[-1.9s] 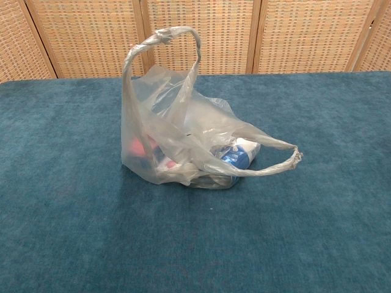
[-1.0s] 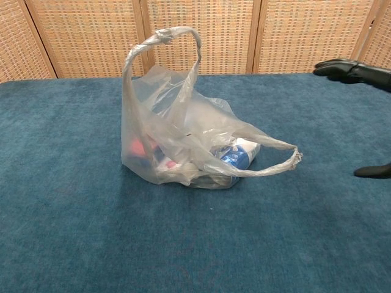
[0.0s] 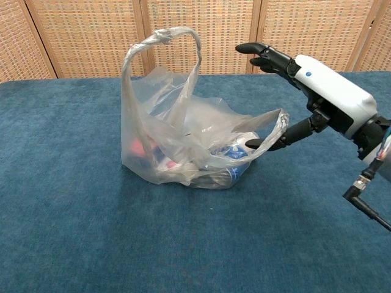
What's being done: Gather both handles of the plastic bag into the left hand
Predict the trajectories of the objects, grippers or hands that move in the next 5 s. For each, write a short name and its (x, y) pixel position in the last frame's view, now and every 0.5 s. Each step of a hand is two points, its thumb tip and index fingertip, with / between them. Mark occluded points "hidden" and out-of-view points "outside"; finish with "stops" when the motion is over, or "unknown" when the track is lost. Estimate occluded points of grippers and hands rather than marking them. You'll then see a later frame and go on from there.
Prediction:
translucent plastic bag with groceries: (186, 128) (183, 126) (180, 121) (177, 117) (175, 112) (175, 115) (175, 115) (175, 115) (176, 116) (177, 116) (177, 111)
left robot hand: outside outside outside outside outside outside (8, 0)/(98, 15) (44, 0)/(137, 44) (66, 1)/(159, 44) (85, 3)/(174, 51) (57, 1)/(154, 14)
right robot hand: (246, 144)/(235, 48) (219, 97)/(234, 16) (204, 48)/(234, 0) (197, 22)/(229, 0) outside outside (210, 0)/(242, 0) (212, 0)/(244, 0) stops

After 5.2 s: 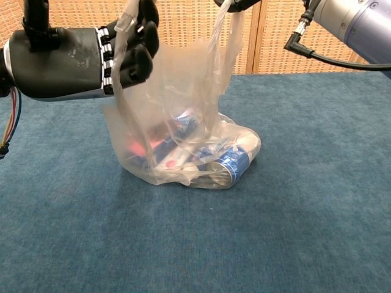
translucent plastic bag with groceries: (177, 109) (172, 105) (173, 112) (178, 117) (182, 120) (183, 120) (180, 114) (175, 102) (171, 95) (171, 89) (172, 89)
left robot hand: (46, 0)/(145, 0) (9, 0)/(105, 0) (38, 15)/(130, 46) (58, 24)/(168, 67) (117, 15)/(216, 79) (126, 3)/(211, 70) (91, 0)/(169, 13) outside outside outside outside
right robot hand: (214, 0)/(244, 0) (227, 2)/(257, 0) (231, 2)/(260, 0) (232, 0)/(262, 0) (231, 0)/(262, 0) (232, 0)/(262, 0) (239, 0)/(268, 0) outside outside outside outside

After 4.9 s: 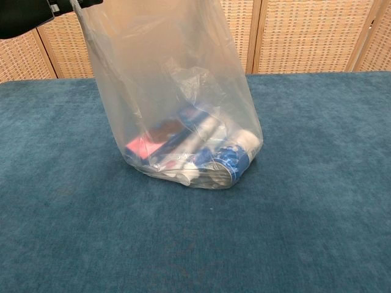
translucent plastic bag with groceries: (172, 89) (170, 90) (169, 92) (170, 91) (175, 91) (176, 93) (181, 94) (188, 94) (192, 93) stops
left robot hand: outside outside outside outside outside (170, 0)/(193, 0) (182, 1)/(200, 0) (206, 4)/(216, 0) (218, 1)/(229, 0) (211, 0)/(232, 0) (209, 0)/(231, 0)

